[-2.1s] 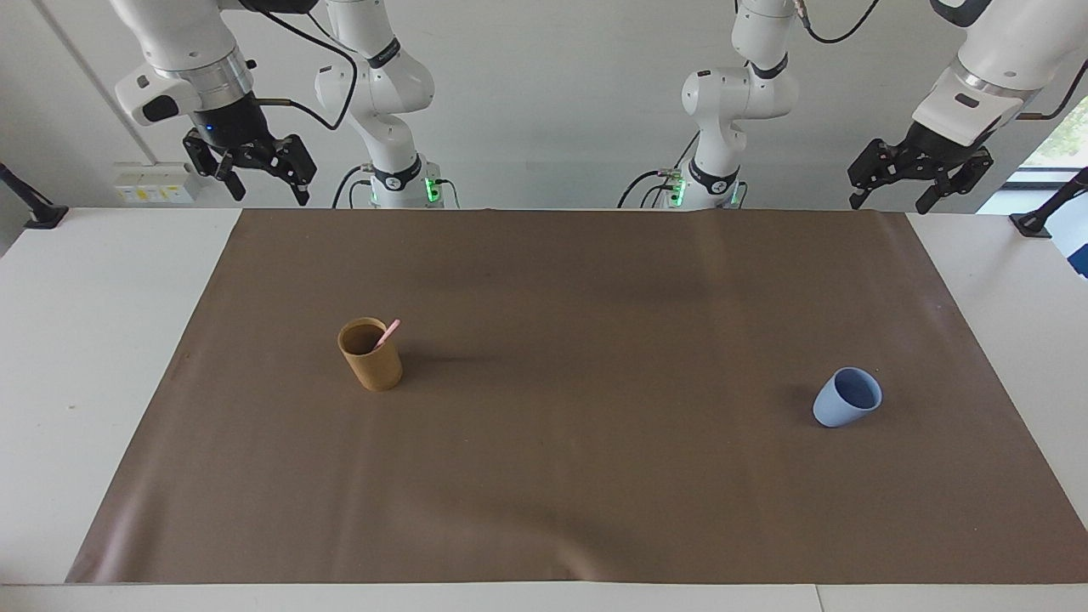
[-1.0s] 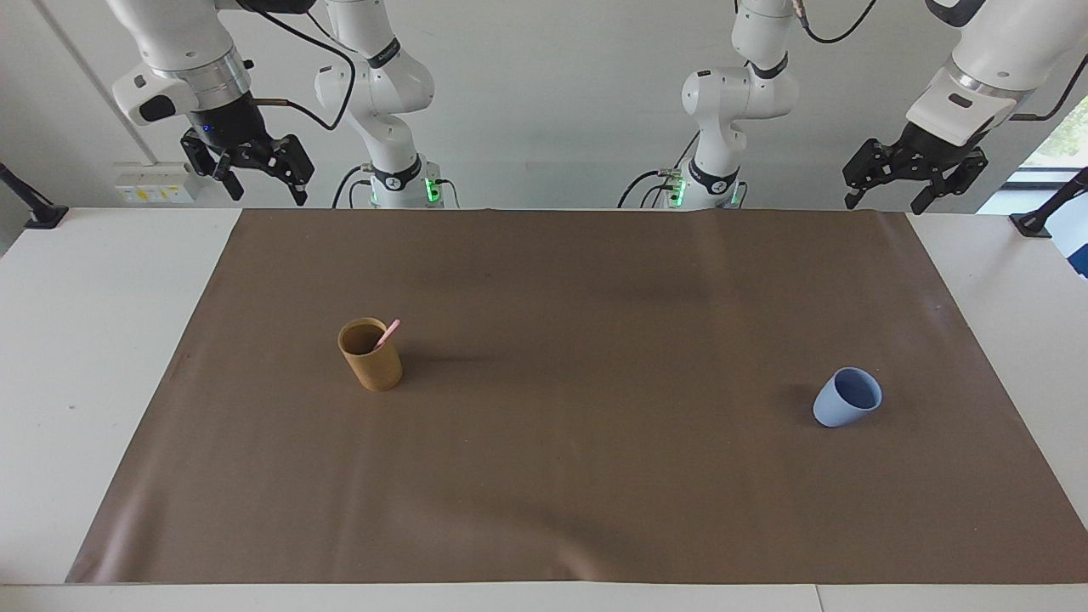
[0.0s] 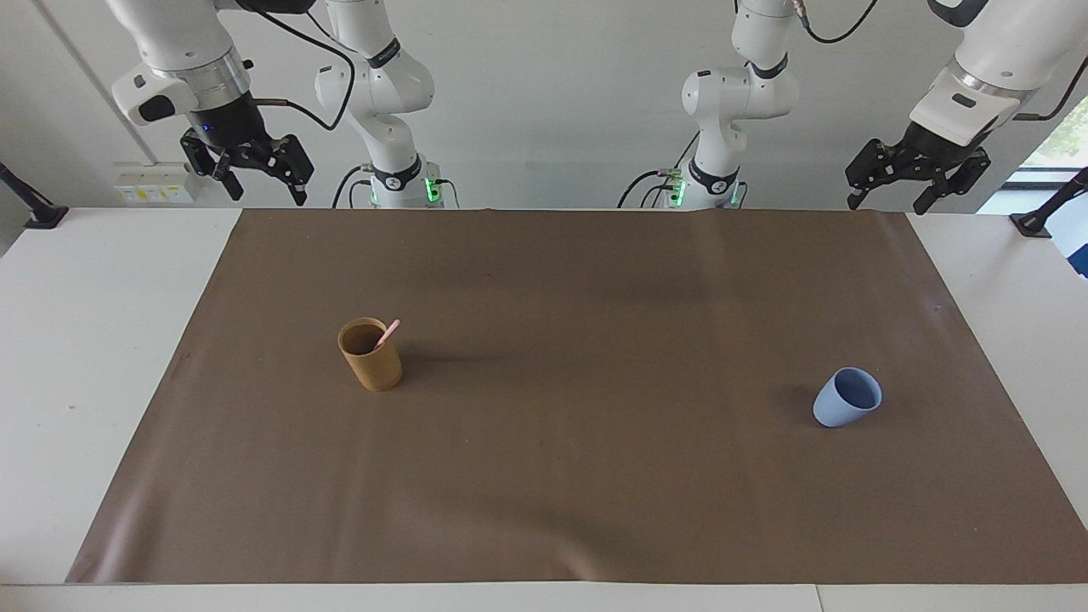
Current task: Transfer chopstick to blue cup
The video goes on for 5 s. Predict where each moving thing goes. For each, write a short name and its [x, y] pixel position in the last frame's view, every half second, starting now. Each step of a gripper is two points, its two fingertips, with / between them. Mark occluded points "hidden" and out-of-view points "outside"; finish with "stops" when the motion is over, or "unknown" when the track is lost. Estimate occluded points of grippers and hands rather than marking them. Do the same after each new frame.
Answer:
blue cup: [847, 396] [847, 396] [847, 396] [847, 396] [847, 396] [847, 396] [847, 396] [845, 396] [793, 374] [705, 335] [620, 317]
left gripper: [238, 199]/[303, 204] [238, 199]/[303, 204] [238, 199]/[303, 204] [238, 199]/[303, 206] [239, 200]/[304, 206] [240, 201]/[304, 206] [247, 204]/[312, 205] [261, 217]/[328, 206] [289, 250]/[353, 225] [328, 294]/[384, 255] [354, 323]/[400, 280]
right gripper: [852, 209]/[918, 212] [861, 229]/[931, 236] [869, 263]/[937, 268] [870, 307]/[938, 312] [870, 345]/[936, 351] [861, 373]/[922, 380] [857, 389]/[910, 397] [854, 393]/[884, 400] [803, 371]/[818, 375] [716, 333]/[729, 338] [629, 317]/[641, 324]

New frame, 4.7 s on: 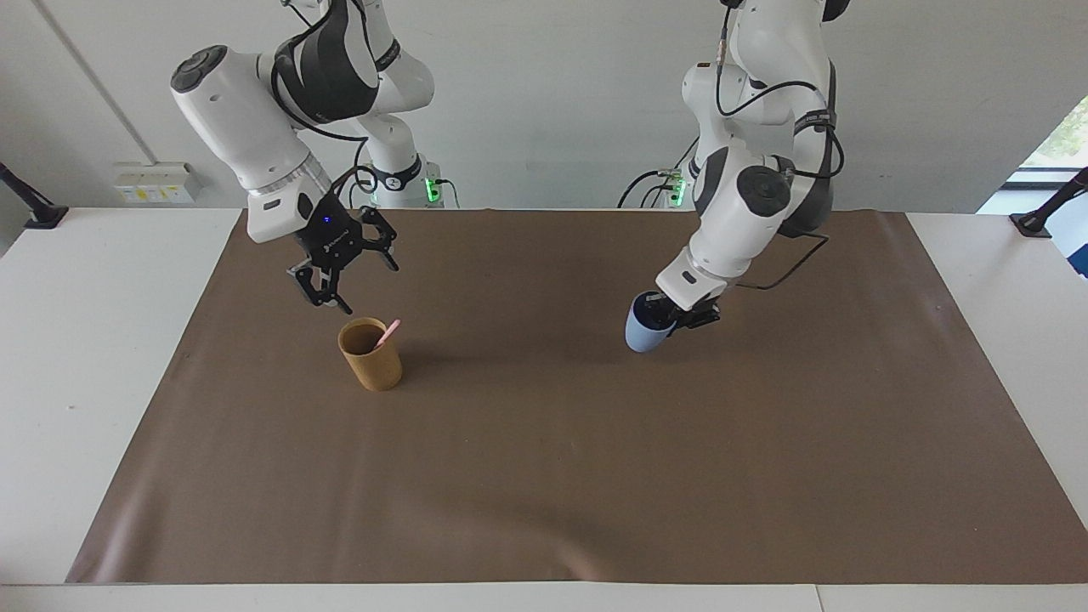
blue cup: [649, 321] [598, 314] [553, 308] [542, 313] stops
pink chopstick: [381, 342] [381, 342] [381, 342] [381, 342] [381, 342] [379, 344] [378, 321] [389, 273] [459, 238] [530, 245] [551, 276]
left gripper: [350, 313]/[396, 270] [358, 330]/[403, 287] [366, 346]/[408, 303] [382, 348]/[411, 318] [400, 346]/[417, 327] [403, 339]/[410, 332] [402, 313]/[408, 305] [406, 269]/[414, 260] [476, 233]/[485, 224] [548, 238]/[558, 230] [573, 269]/[582, 260]
right gripper: [658, 321]/[670, 328] [608, 314]/[618, 321] [562, 308]/[574, 316] [549, 310]/[579, 326] [587, 300]/[640, 308] [701, 282]/[758, 289] [766, 255]/[827, 264] [794, 239]/[859, 249] stops

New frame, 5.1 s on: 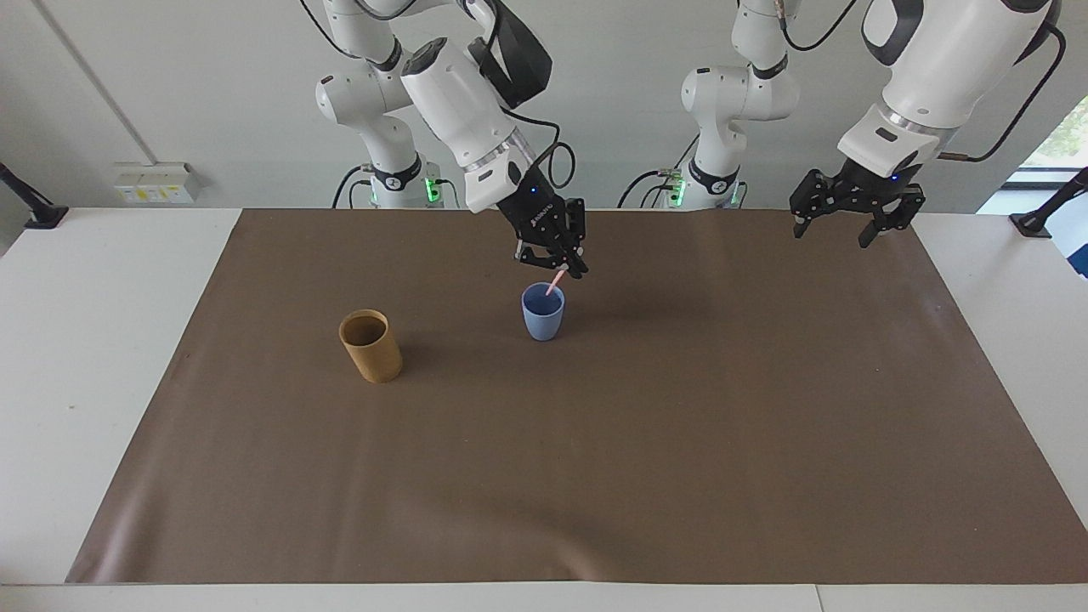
pink chopstick: [552, 286] [546, 291] [551, 320] stops
left gripper: [576, 277]/[585, 269] [569, 284]/[578, 277] [556, 296]/[585, 267] [493, 304]/[541, 265] [391, 277]/[451, 247] [306, 240]/[374, 233] [247, 211]/[313, 216] [239, 205]/[301, 213] [246, 207]/[309, 215] stops

